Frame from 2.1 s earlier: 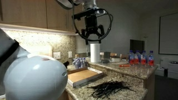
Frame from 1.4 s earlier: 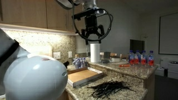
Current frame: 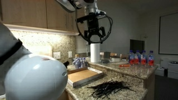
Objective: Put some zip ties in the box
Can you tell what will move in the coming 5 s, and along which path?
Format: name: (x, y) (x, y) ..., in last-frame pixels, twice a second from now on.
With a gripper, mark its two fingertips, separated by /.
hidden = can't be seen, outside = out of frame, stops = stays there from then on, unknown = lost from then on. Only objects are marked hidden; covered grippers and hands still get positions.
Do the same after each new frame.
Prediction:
bundle of black zip ties: (110, 87) (110, 87) (110, 87) (110, 87) (110, 87) (110, 87) (109, 87) (109, 87) (109, 86) (109, 85) (108, 83)
gripper: (101, 44)/(91, 45) (107, 52)/(97, 52) (114, 63)/(105, 62) (114, 64)/(105, 63) (115, 69)/(106, 68) (115, 76)/(107, 74) (115, 83)/(107, 80) (113, 86)/(106, 83) (112, 87)/(109, 85) (111, 85)/(110, 85) (110, 84)/(110, 84)

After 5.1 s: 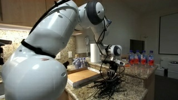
bundle of black zip ties: (108, 83) (107, 76) (106, 70) (103, 67) (98, 64) (94, 62) (89, 65) (84, 68) (82, 71) (82, 74) (82, 75)
gripper: (110, 84)/(110, 84) (109, 78)/(108, 78) (109, 71)/(108, 71) (109, 66)/(109, 66) (104, 64)/(104, 64) (97, 62)/(96, 62) (91, 63)/(90, 63) (85, 67)/(85, 67) (82, 70)/(82, 70) (81, 70)/(79, 69) (78, 68)/(76, 67)

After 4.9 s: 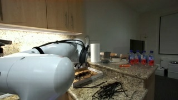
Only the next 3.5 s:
gripper: (78, 68)/(75, 67) (80, 67)/(79, 66) (79, 64)/(80, 63) (82, 61)/(84, 60) (80, 57)/(81, 57) (76, 51)/(77, 53) (74, 45)/(75, 48) (74, 40)/(74, 43)

